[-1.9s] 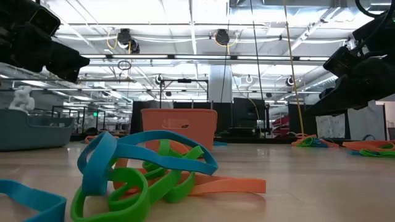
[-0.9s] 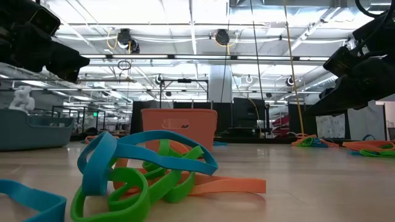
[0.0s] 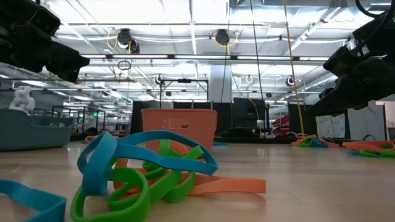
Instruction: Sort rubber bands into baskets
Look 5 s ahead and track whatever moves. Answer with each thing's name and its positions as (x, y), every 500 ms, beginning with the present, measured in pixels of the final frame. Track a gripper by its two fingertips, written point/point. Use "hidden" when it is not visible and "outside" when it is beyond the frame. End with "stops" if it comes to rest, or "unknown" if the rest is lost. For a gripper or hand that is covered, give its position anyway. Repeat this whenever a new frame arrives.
blue rubber band: (217, 144) (217, 144) (217, 144) (217, 144) (217, 144) (217, 144) (217, 144) (217, 144) (218, 141) (219, 138) (221, 134)
robot's left gripper: (88, 63)/(76, 56) (88, 63)/(76, 56) (88, 62)/(76, 56) (84, 54)/(71, 50) (96, 18)/(87, 6) (112, 30)/(109, 21) (135, 50)/(135, 46) (141, 73)/(140, 71) (144, 79)/(143, 77) (138, 85)/(136, 83) (126, 66)/(125, 62)
robot's right gripper: (310, 111)/(304, 114) (310, 111)/(304, 114) (310, 111)/(304, 114) (300, 87)/(295, 95) (286, 43)/(283, 53) (254, 39)/(254, 49) (229, 75)/(231, 78) (221, 116)/(222, 116) (211, 134)/(211, 134) (215, 148)/(217, 148) (220, 138)/(220, 138)

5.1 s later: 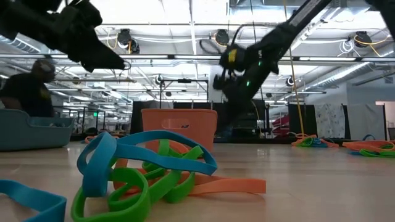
blue rubber band: (221, 134) (196, 105) (175, 83) hidden hidden hidden hidden hidden hidden hidden hidden
robot's left gripper: (125, 65)/(123, 60) (122, 67)/(119, 61) (125, 53)/(122, 45) (125, 47)/(121, 39) (130, 40)/(124, 29) (130, 29)/(122, 18) (134, 30)/(124, 19) (138, 14)/(128, 3) (145, 27)/(138, 20) (148, 35)/(140, 28) (147, 35)/(140, 28)
robot's right gripper: (218, 127)/(218, 127) (201, 79)/(201, 79) (177, 87)/(177, 87) (181, 97)/(181, 98) (184, 97)/(185, 101) (251, 84)/(249, 91) (361, 91)/(353, 98) outside outside outside outside

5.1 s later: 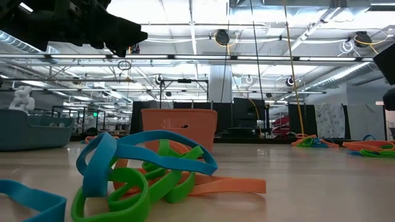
blue rubber band: hidden hidden hidden hidden (231, 56) (200, 80) (180, 101) (174, 111) hidden hidden hidden
robot's left gripper: (147, 35)/(140, 28) (147, 35)/(140, 28) (147, 35)/(140, 28) (145, 32)/(136, 23) (149, 56)/(141, 46) (145, 73)/(139, 64) (146, 75)/(141, 66) (146, 75)/(141, 66) (145, 78)/(139, 70) (148, 72)/(143, 63) (146, 75)/(141, 66)
robot's right gripper: outside outside outside (394, 70)/(394, 71) (227, 53)/(227, 53) (188, 78)/(188, 78) (177, 92)/(178, 93) (177, 92)/(179, 93) (204, 79)/(205, 80) (235, 85)/(236, 86) (298, 121)/(300, 119)

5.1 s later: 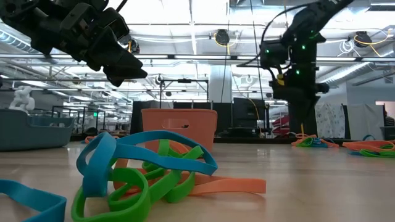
blue rubber band: (317, 142) (317, 142) (317, 142) (317, 143) (315, 140) (291, 126) (254, 104) (206, 78) (194, 92) (184, 109) hidden
robot's left gripper: (146, 75)/(141, 66) (147, 74)/(141, 65) (147, 74)/(142, 65) (147, 74)/(142, 65) (147, 74)/(142, 65) (147, 74)/(141, 65) (147, 74)/(141, 65) (150, 76)/(145, 70) (149, 78)/(148, 76) (141, 94)/(142, 93) (139, 93)/(140, 92)
robot's right gripper: (301, 124)/(304, 123) (314, 138)/(318, 136) (315, 141)/(318, 139) (316, 146)/(320, 144) (317, 142)/(317, 142) (304, 123)/(304, 123) (249, 98)/(249, 98) (204, 73)/(204, 73) (188, 87)/(188, 87) (182, 101)/(182, 101) (182, 96)/(183, 99)

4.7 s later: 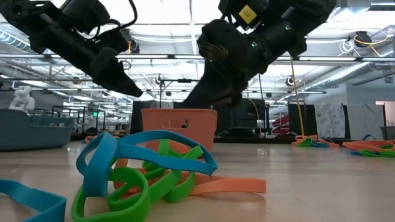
blue rubber band: hidden hidden hidden hidden hidden hidden hidden (130, 115) (122, 106) (111, 122) (106, 133)
green rubber band: hidden hidden hidden hidden hidden hidden hidden (128, 129) (120, 121) (105, 131) (98, 138)
orange rubber band: (101, 139) (101, 139) (101, 139) (101, 139) (101, 139) (101, 139) (101, 139) (108, 138) (104, 141) stops
robot's left gripper: (140, 95)/(141, 94) (138, 95)/(139, 94) (118, 95)/(123, 94) (102, 129)/(107, 131) (120, 125)/(126, 127) (119, 141)/(125, 142) (121, 142)/(121, 142) (134, 110)/(134, 110) (127, 92)/(128, 92) (118, 120)/(118, 120) (113, 133)/(113, 133)
robot's right gripper: (185, 105)/(185, 105) (182, 92)/(184, 96) (183, 73)/(181, 75) (212, 79)/(207, 83) (209, 81)/(205, 84) (212, 83)/(208, 86) (212, 82)/(208, 86) (211, 82)/(207, 85) (204, 106)/(201, 109) (198, 102)/(195, 105) (200, 103)/(198, 106)

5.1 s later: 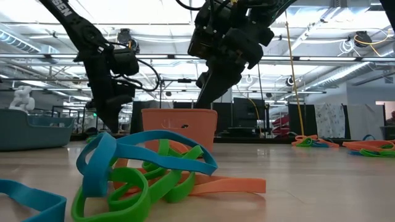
blue rubber band: (106, 134) (113, 129) (117, 118) (103, 133) (104, 132) (118, 121) (116, 124) (113, 126) (116, 122) (118, 127) (117, 134)
green rubber band: (97, 139) (104, 137) (114, 130) (99, 138) (98, 138) (114, 134) (112, 136) (110, 137) (112, 136) (116, 137) hidden
robot's left gripper: (115, 133)/(115, 133) (121, 123)/(122, 123) (124, 105)/(124, 105) (109, 129)/(109, 129) (111, 128)/(111, 128) (126, 110)/(126, 110) (119, 119)/(119, 119) (111, 135)/(111, 135) (126, 113)/(126, 113) (126, 122)/(126, 122) (124, 134)/(124, 134)

